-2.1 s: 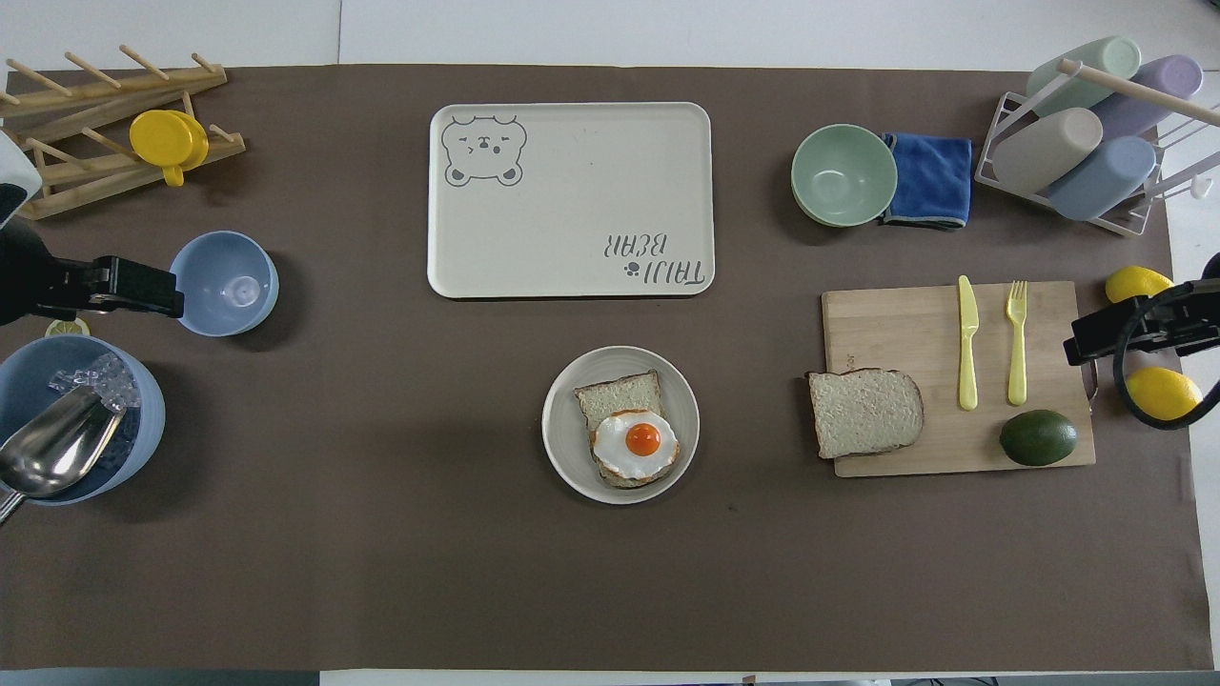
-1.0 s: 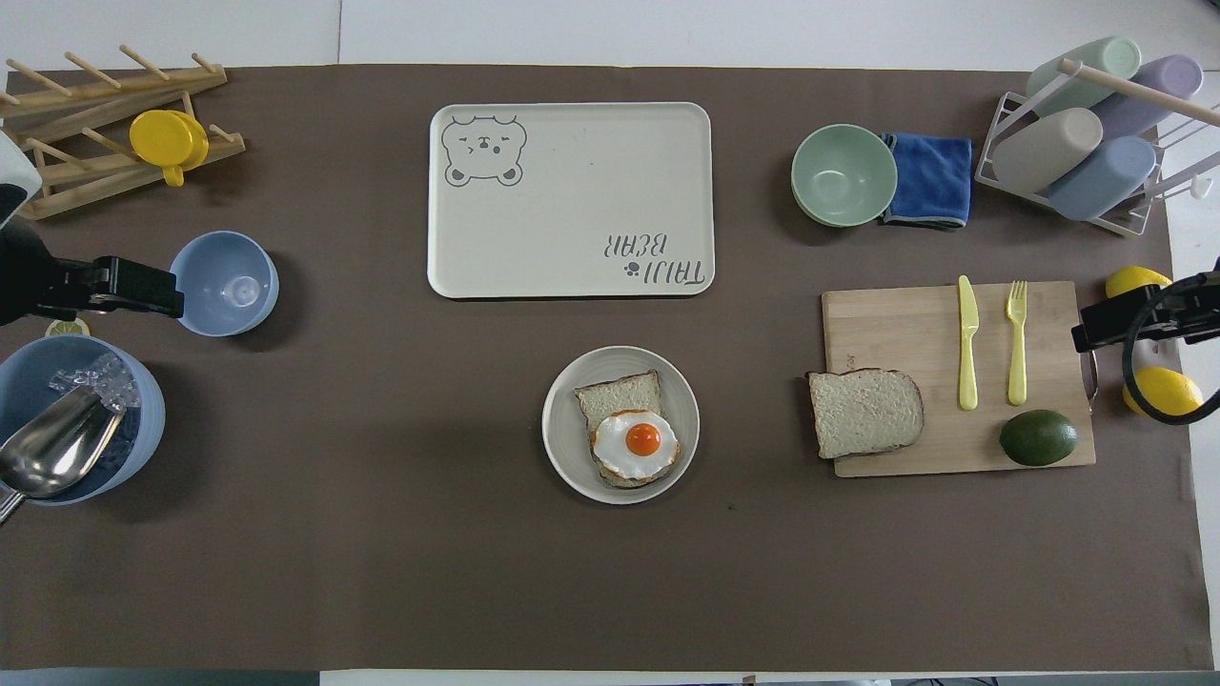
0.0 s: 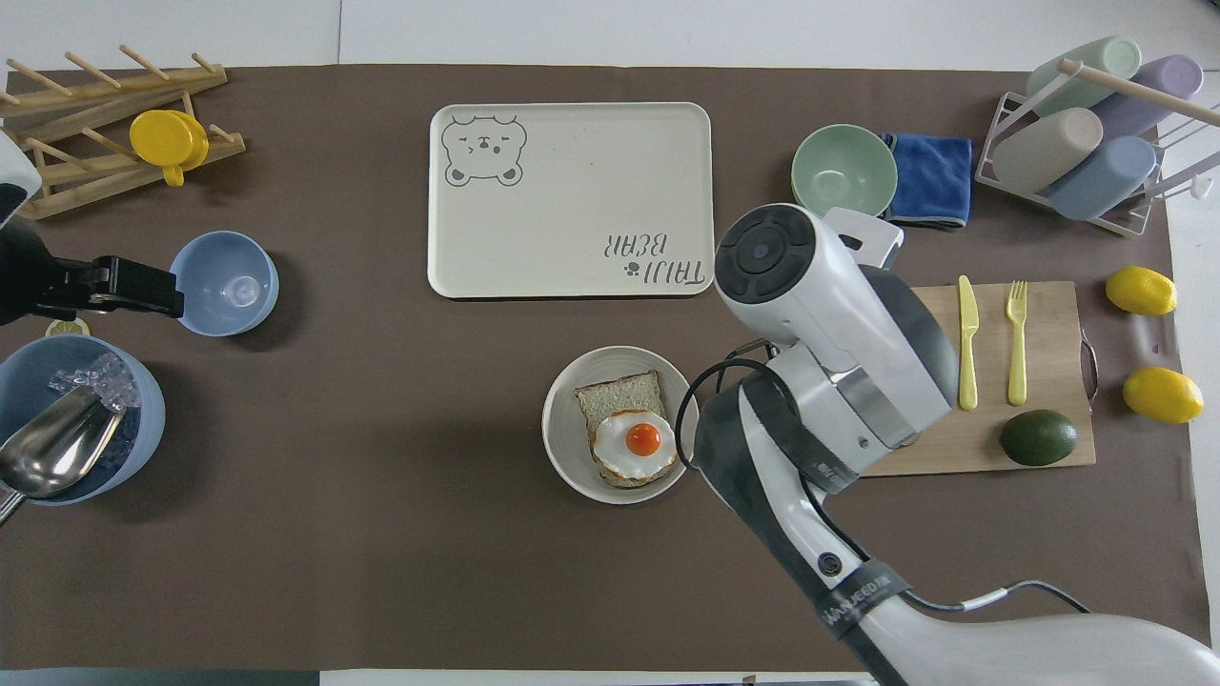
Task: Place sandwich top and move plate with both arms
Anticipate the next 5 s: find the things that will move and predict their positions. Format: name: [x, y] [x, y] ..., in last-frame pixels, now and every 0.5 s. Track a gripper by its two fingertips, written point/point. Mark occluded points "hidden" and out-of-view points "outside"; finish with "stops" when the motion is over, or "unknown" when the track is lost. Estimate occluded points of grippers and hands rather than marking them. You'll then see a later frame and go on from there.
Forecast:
plain bread slice: hidden [865, 412] [865, 412] [865, 412] [867, 411] [878, 407] [879, 397] [824, 403] [733, 416] [649, 419] [644, 424]
robot's left gripper: [170, 302]/[68, 307] [170, 302]/[68, 307] [170, 302]/[68, 307] [170, 302]/[68, 307] [170, 302]/[68, 307] [170, 302]/[68, 307] [171, 303]/[69, 307] [171, 303]/[69, 307] [162, 303]/[61, 309] [130, 302]/[28, 313] [99, 302]/outside
robot's right gripper: [894, 335]/[816, 361] [827, 366]/[761, 383] [855, 379]/[790, 396] [858, 391]/[801, 405] [859, 397]/[810, 409] [844, 399]/[832, 402] [872, 382]/[864, 384] [811, 388]/[804, 391] [702, 399]/[695, 402] [617, 406]/[611, 408] [616, 418]/[611, 420]

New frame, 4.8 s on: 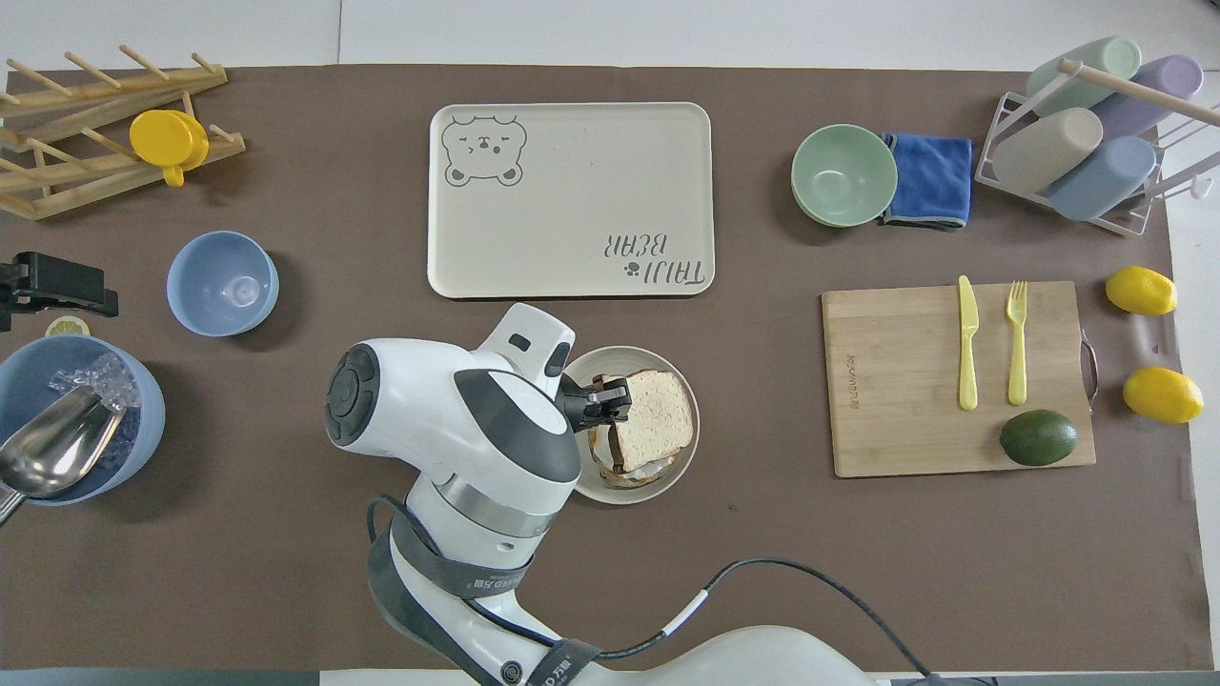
robot's left gripper: [103, 302]/[1, 317] [100, 303]/outside [100, 303]/outside [97, 303]/outside [127, 304]/[29, 319] [302, 326]/[221, 330] [465, 345]/[394, 341] [543, 363]/[478, 355] [557, 379]/[494, 373] [559, 387]/[508, 382] [549, 395]/[546, 395]
robot's right gripper: [622, 410]/[617, 412] [603, 430]/[597, 431] [607, 424]/[576, 430] [612, 414]/[559, 421] [733, 334]/[646, 335] [925, 298]/[824, 291] [1126, 322]/[1019, 317] [1129, 346]/[1026, 337] [1154, 356]/[1057, 355] [1156, 370]/[1060, 368] [1200, 360]/[1100, 361]

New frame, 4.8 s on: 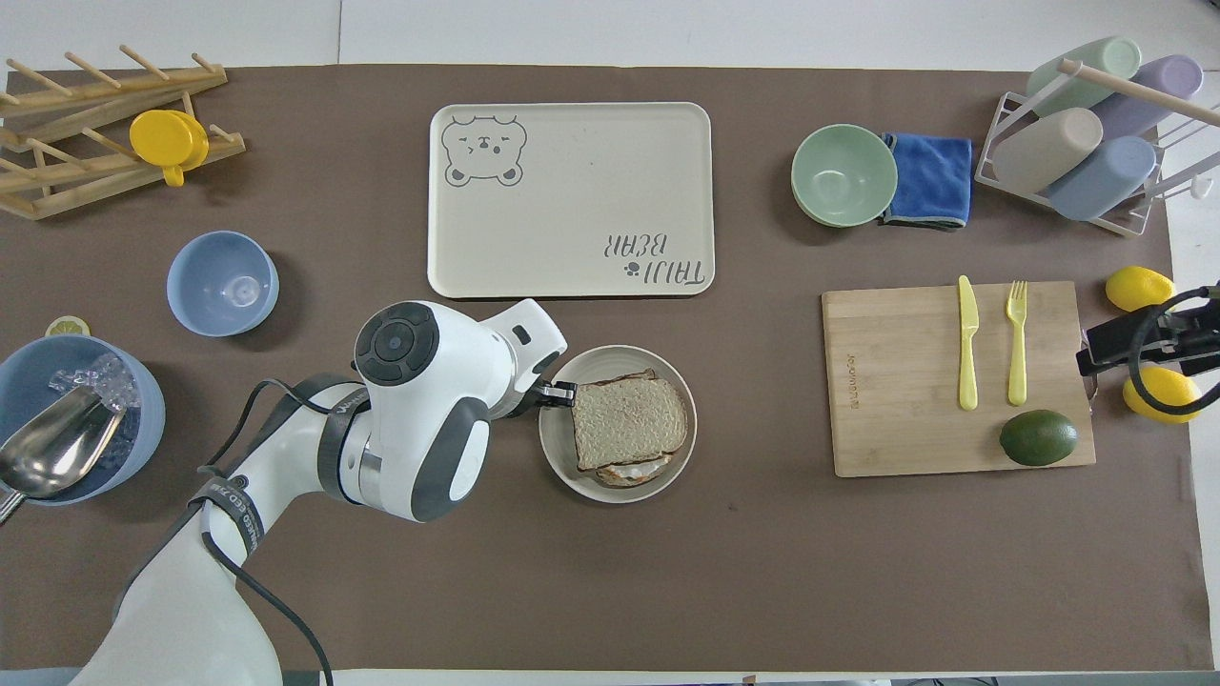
plain bread slice: [629, 419] [622, 401] [605, 344] [581, 271] [563, 207] [560, 178] stops
round white plate: [616, 423] [610, 410] [598, 356] [576, 287] [561, 225] [560, 195] stops
bread slice with fried egg: [625, 429] [622, 416] [610, 361] [590, 291] [576, 226] [573, 195] stops
robot's left gripper: [553, 394]/[541, 393] [540, 395]/[538, 395] [518, 360]/[515, 360] [489, 292]/[486, 292] [489, 232]/[486, 233] [489, 206]/[486, 207] [488, 206]/[486, 207] [498, 211]/[468, 224] [484, 204]/[423, 226] [365, 203]/[289, 225] [242, 213]/[149, 239]
robot's right gripper: [1182, 364]/[1085, 364] outside/[1120, 354] [1218, 349]/[1115, 350] [1218, 349]/[1115, 350] [1218, 349]/[1115, 350] [1218, 349]/[1114, 350] [1218, 349]/[1114, 350] [1218, 348]/[1114, 350] [1218, 348]/[1113, 350] [1217, 344]/[1111, 346] outside/[1117, 326]

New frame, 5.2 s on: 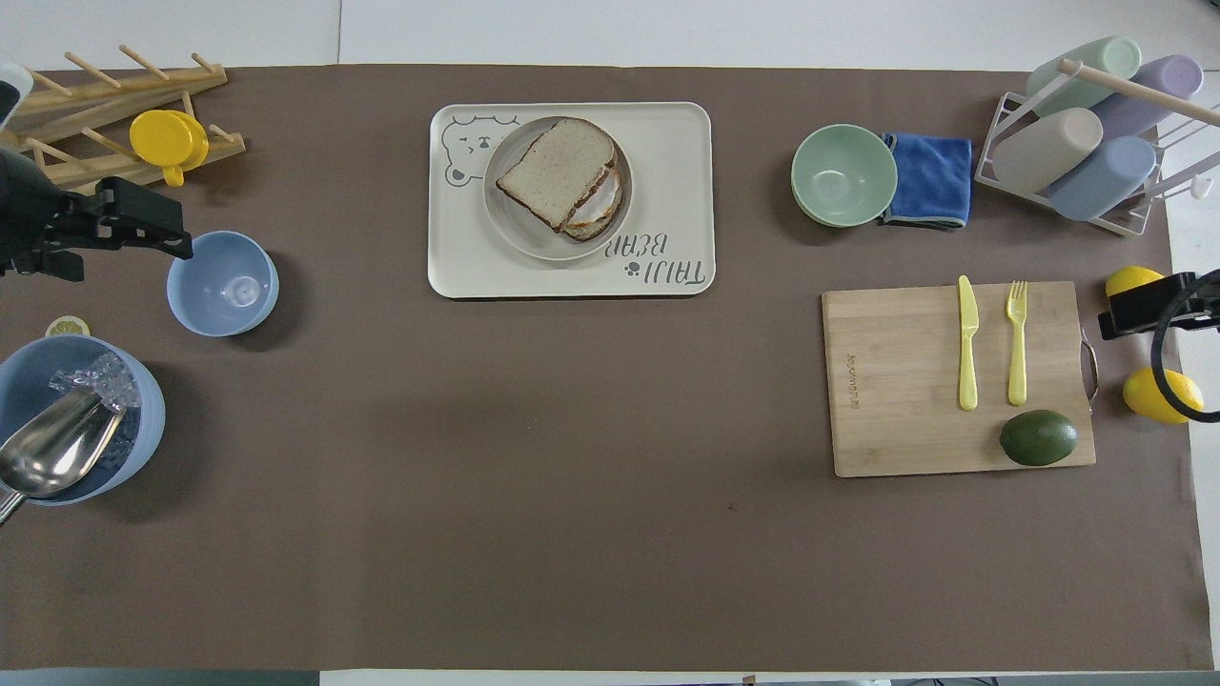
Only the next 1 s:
robot's left gripper: [180, 242]/[78, 264] [199, 339]/[96, 352] [187, 338]/[85, 351]

